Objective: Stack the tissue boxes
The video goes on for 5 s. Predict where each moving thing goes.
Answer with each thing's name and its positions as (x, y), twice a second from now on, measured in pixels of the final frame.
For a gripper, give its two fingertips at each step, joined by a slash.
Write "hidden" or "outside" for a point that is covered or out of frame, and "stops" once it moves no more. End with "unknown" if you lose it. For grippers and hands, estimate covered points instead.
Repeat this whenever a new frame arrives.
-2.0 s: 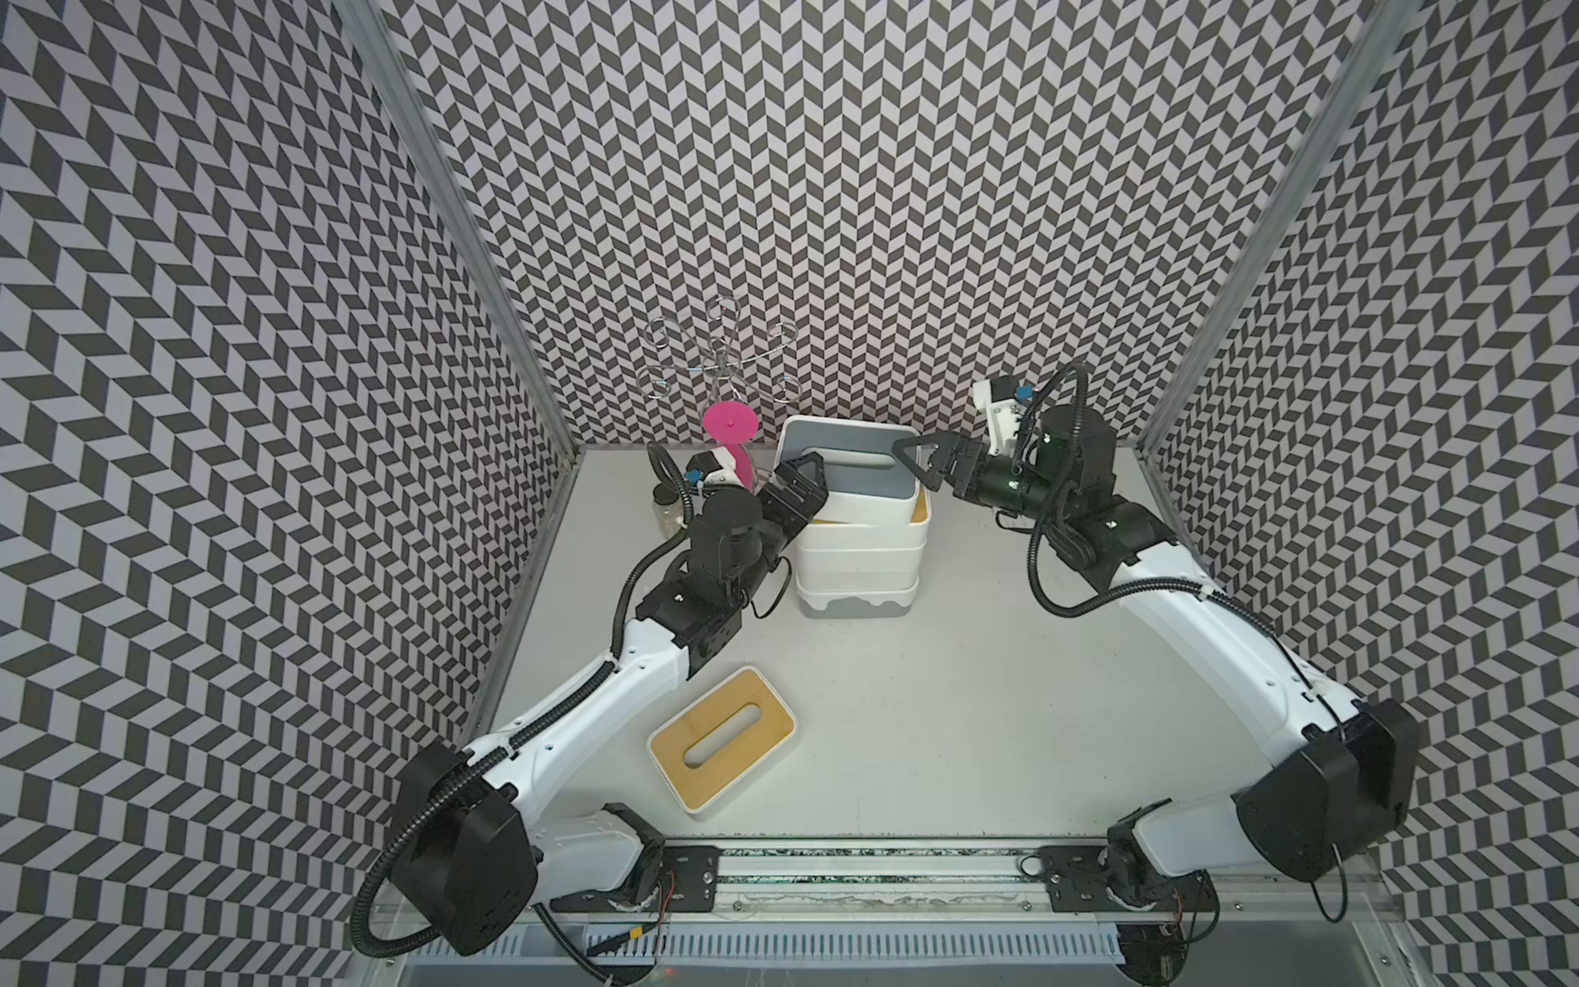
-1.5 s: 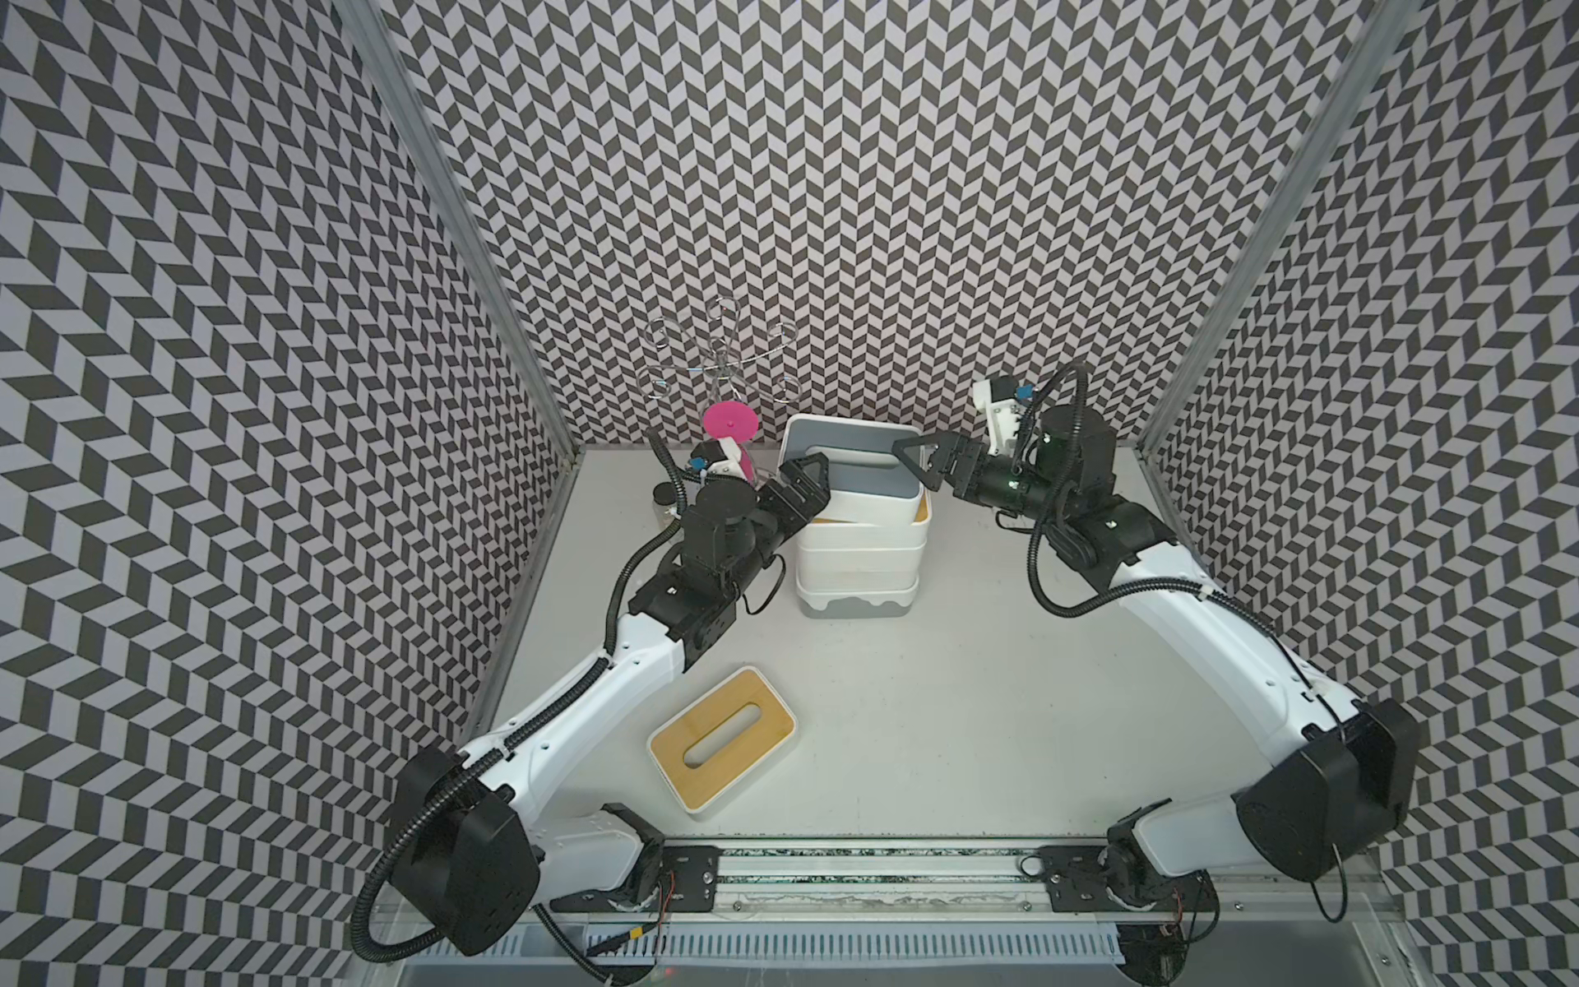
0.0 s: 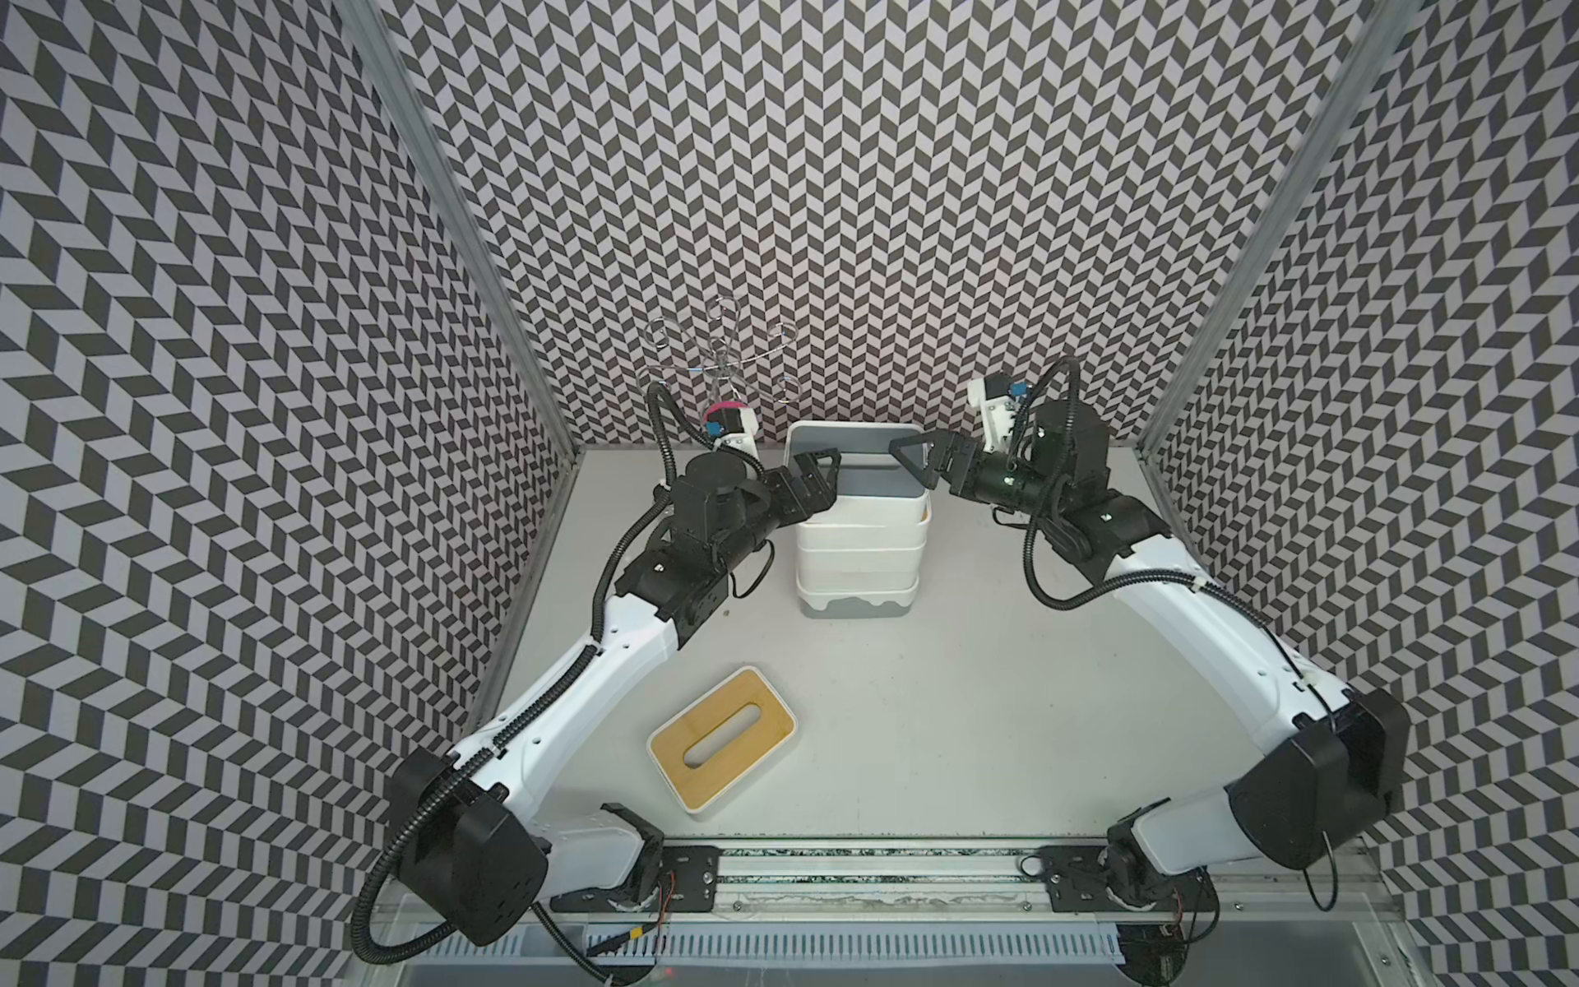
robot's left gripper: (787, 472)/(840, 454) (792, 477)/(846, 462) (792, 476)/(848, 462) (770, 473)/(828, 461) (755, 576)/(818, 574) (773, 693)/(839, 698) (746, 728)/(812, 726) (741, 719)/(807, 718) (758, 688)/(821, 684) (748, 716)/(814, 723) (746, 736)/(805, 740)
robot's right gripper: (892, 445)/(926, 457) (891, 439)/(927, 452) (893, 441)/(928, 454) (916, 455)/(952, 466) (938, 556)/(967, 557) (894, 677)/(916, 664) (885, 692)/(906, 678) stops

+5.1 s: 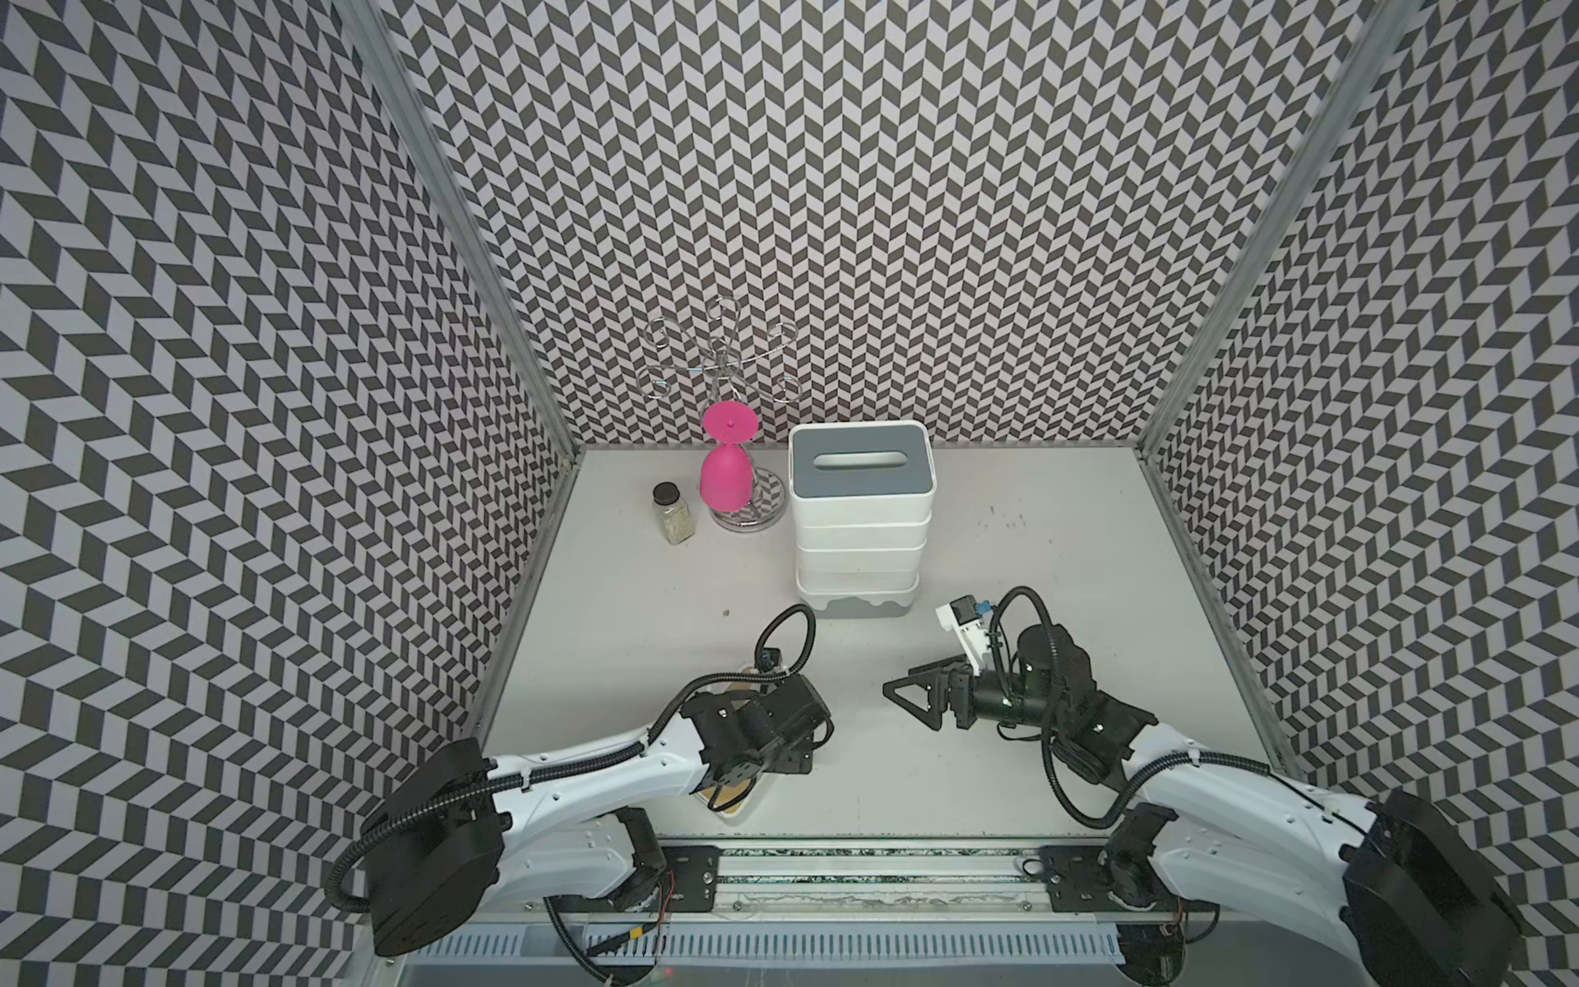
white tissue box with wooden lid: (745, 743) (747, 753) (767, 748) (799, 734) (831, 719) (846, 709) (853, 699) (867, 634) (868, 521) (893, 438) (884, 409)
robot's left gripper: (748, 738)/(803, 741) (765, 734)/(801, 739) (782, 723)/(812, 732) (838, 705)/(866, 724) (867, 699)/(893, 723) (874, 699)/(899, 725) (885, 679)/(920, 720) (850, 575)/(901, 622) (772, 455)/(841, 473) (759, 398)/(819, 395) (771, 415)/(824, 405)
robot's right gripper: (884, 690)/(907, 676) (883, 699)/(909, 693) (888, 700)/(915, 701) (890, 698)/(909, 704) (883, 691)/(898, 698) (885, 693)/(895, 696) (898, 682)/(908, 683) (919, 632)/(926, 631) (927, 521)/(929, 525) (954, 438)/(957, 457) (935, 411)/(939, 432)

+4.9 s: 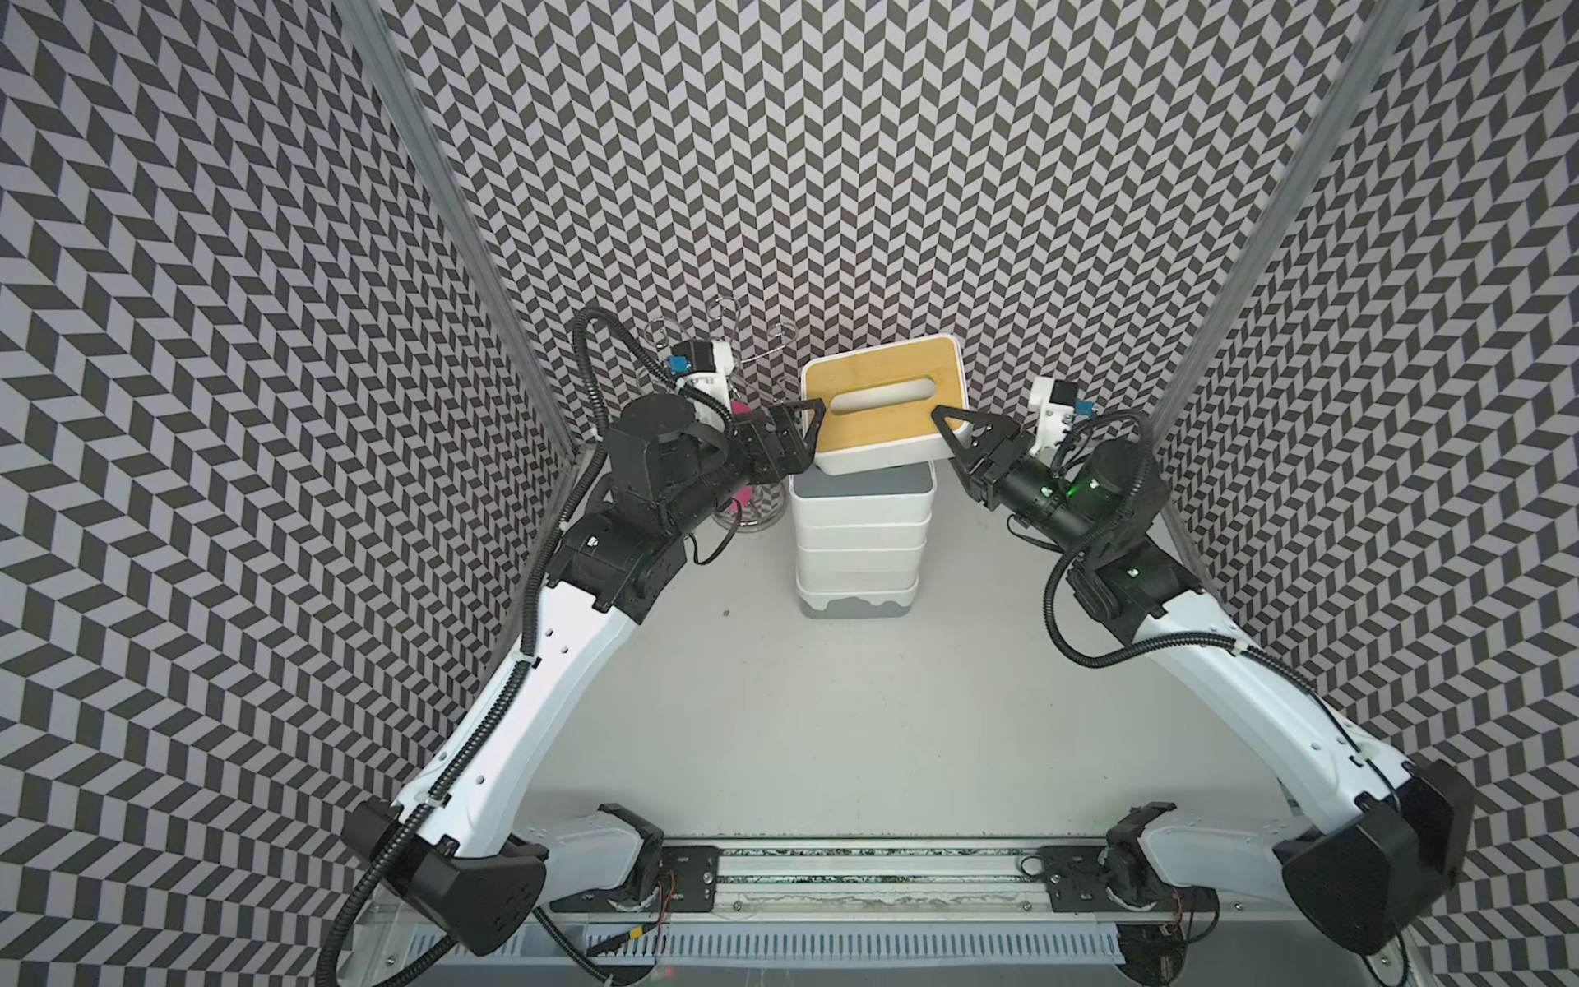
white tissue box with wooden lid: (886, 407) (873, 420) (871, 424) (878, 429) (885, 431) (892, 434) (894, 437) (890, 438) (881, 439) (868, 443) (862, 444)
robot's right gripper: (938, 410)/(941, 431) (922, 420)/(928, 441) (919, 421)/(925, 444) (922, 418)/(932, 445) (926, 421)/(943, 452) (932, 433)/(953, 464) (953, 424)/(974, 455) (949, 412)/(969, 439) (935, 414)/(956, 439) (921, 421)/(942, 445) (914, 425)/(935, 448)

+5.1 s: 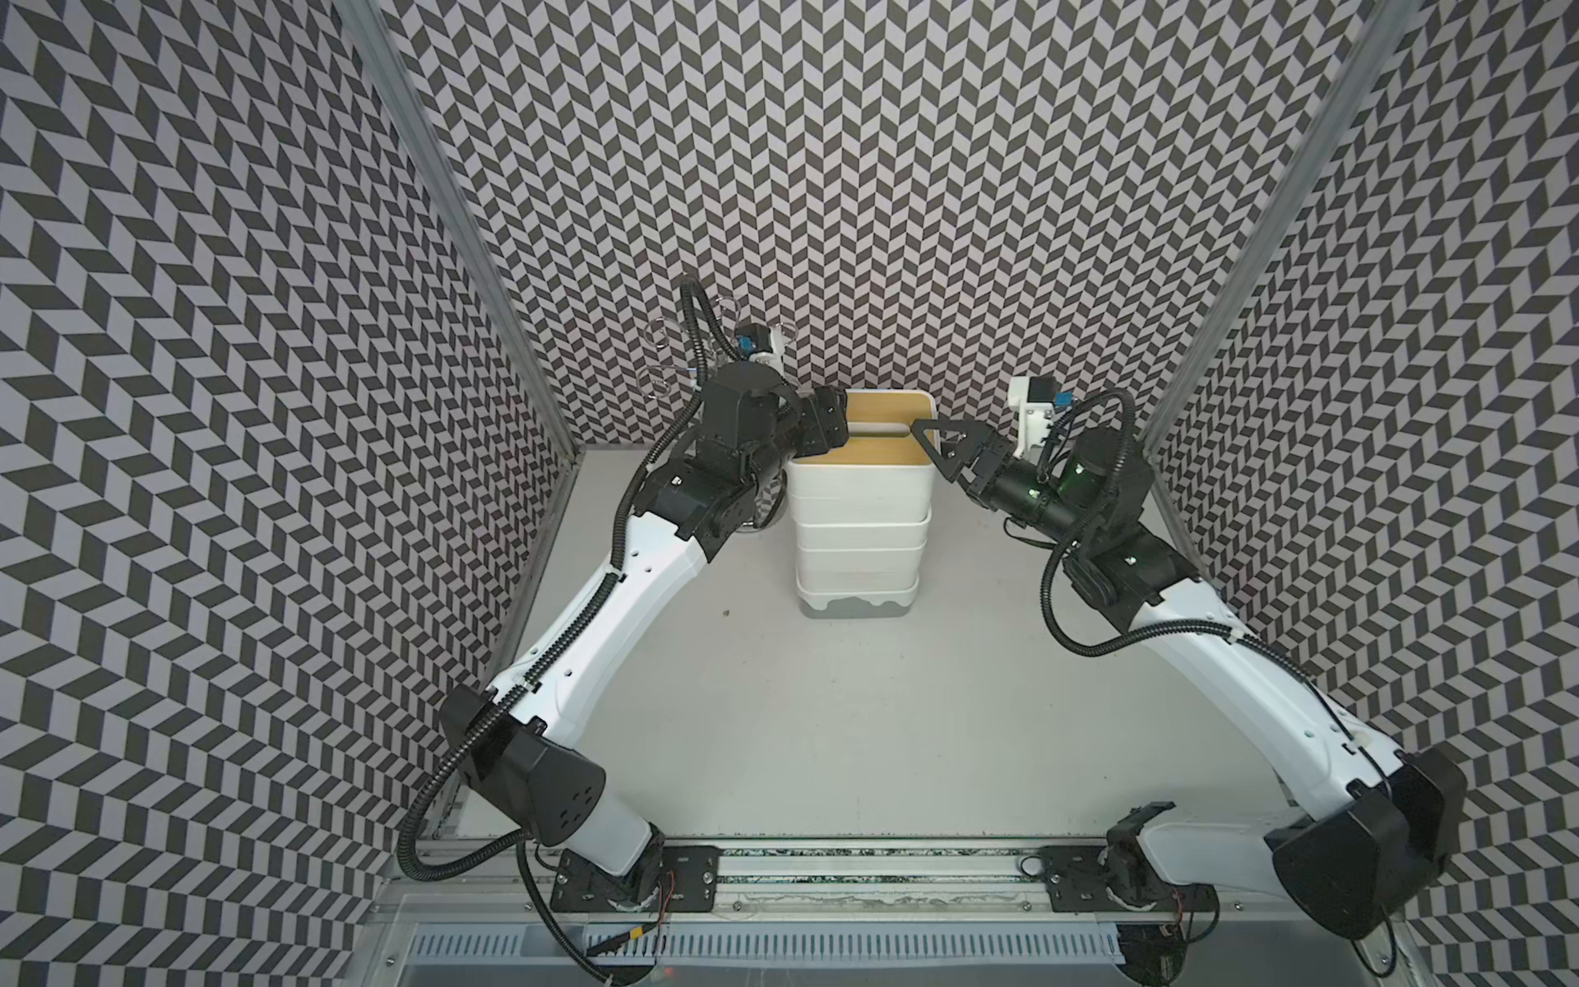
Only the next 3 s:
robot's left gripper: (791, 404)/(846, 394) (786, 405)/(849, 393) (739, 411)/(809, 396) (627, 592)/(691, 562) (593, 625)/(654, 600) (627, 579)/(691, 575) (623, 569)/(686, 562)
robot's right gripper: (914, 425)/(936, 447) (918, 421)/(945, 443) (956, 415)/(988, 435) (1029, 542)/(1089, 565) (1050, 556)/(1113, 573) (1039, 568)/(1102, 572) (1039, 558)/(1103, 561)

